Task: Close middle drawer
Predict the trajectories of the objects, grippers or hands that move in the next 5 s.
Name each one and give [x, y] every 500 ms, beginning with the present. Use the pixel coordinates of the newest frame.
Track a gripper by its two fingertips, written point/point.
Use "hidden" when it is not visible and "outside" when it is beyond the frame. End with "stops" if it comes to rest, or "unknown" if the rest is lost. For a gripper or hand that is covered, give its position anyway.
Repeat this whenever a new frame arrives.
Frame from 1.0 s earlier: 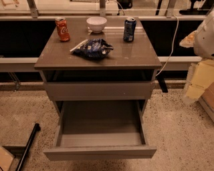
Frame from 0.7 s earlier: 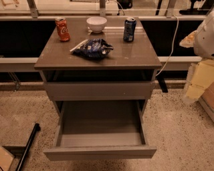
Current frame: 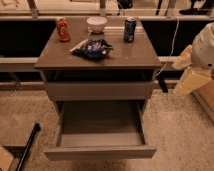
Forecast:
robot gripper: [174, 66]/[177, 92] [165, 84]/[167, 93] [163, 89]/[164, 93] [148, 106]/[149, 110] [141, 113]/[142, 117] [136, 121]/[137, 125] [131, 135]/[132, 140] [129, 146]/[130, 150] [128, 150]/[129, 153] [130, 153]/[131, 156] [132, 154]/[133, 157]

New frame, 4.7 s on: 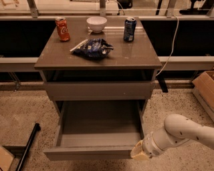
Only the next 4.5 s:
gray drawer: [101, 130] [101, 126] [101, 124] [101, 122] [101, 119] [100, 116] [100, 111] stops
robot gripper: [131, 154]/[132, 157] [132, 154]/[133, 158] [131, 152]/[132, 156] [128, 148]/[129, 152] [126, 142]/[127, 145] [123, 134]/[124, 137] [124, 133]/[125, 135] [123, 133]/[125, 136] [123, 127]/[124, 137] [123, 122]/[124, 138]

